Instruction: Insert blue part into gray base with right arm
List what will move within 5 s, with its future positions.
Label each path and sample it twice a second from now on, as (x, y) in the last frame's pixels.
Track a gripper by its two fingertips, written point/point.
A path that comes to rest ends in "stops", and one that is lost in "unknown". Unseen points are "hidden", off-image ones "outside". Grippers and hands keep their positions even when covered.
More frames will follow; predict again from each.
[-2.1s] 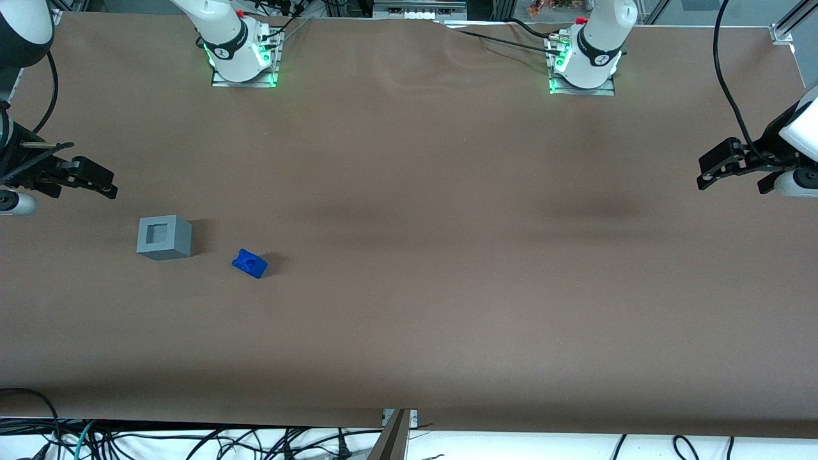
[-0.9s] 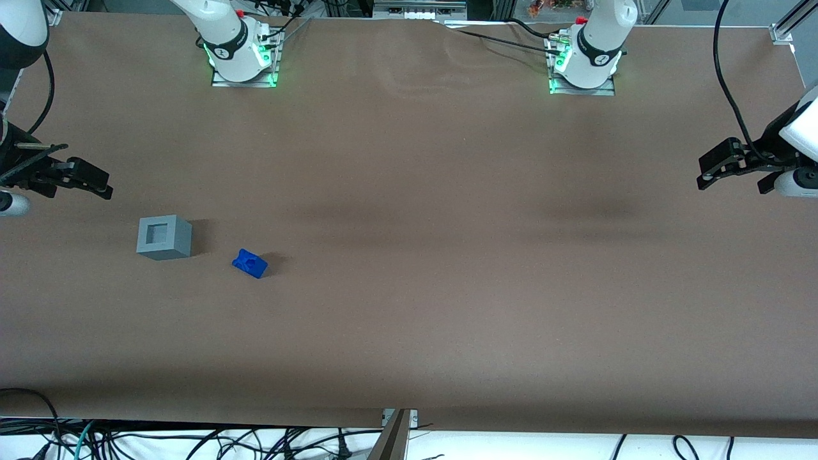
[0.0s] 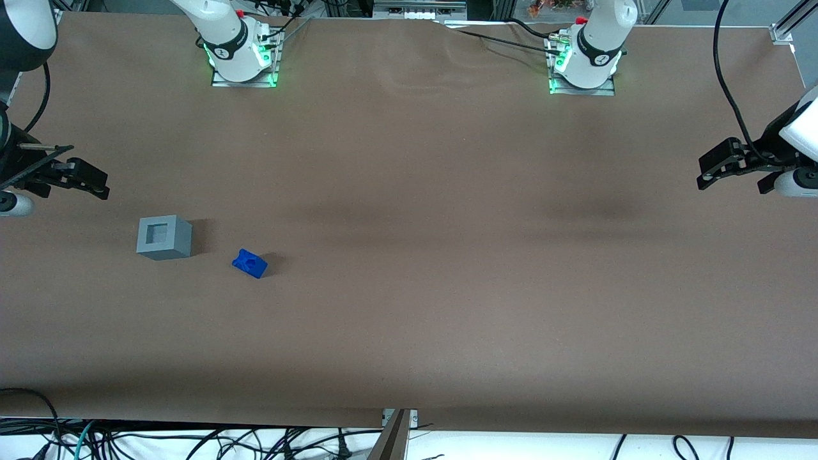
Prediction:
blue part: (251, 264) (251, 264) (251, 264) (251, 264) (251, 264) (251, 264) (248, 264) (215, 257) (159, 243) (147, 237) (143, 233)
gripper: (51, 194)/(104, 195) (82, 208)/(131, 210) (153, 236)/(190, 249) (216, 258)/(249, 271) (224, 263)/(256, 275) (228, 261)/(258, 273) (235, 265)/(252, 271) (210, 261)/(230, 264) (137, 248)/(159, 248) (131, 243)/(152, 241) (128, 239)/(149, 236)

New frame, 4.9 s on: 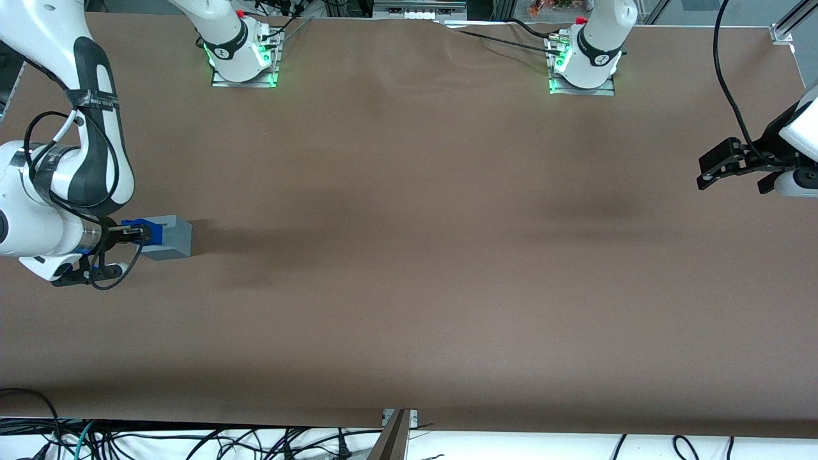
gripper: (128, 240)/(149, 237) (129, 239)/(149, 235) (127, 240)/(148, 236) (128, 240)/(148, 237) (129, 239)/(149, 236) (130, 239)/(150, 235) (138, 238)/(158, 235) (137, 240)/(161, 236) (105, 254)/(146, 247) (68, 246)/(117, 235) (24, 242)/(86, 227)

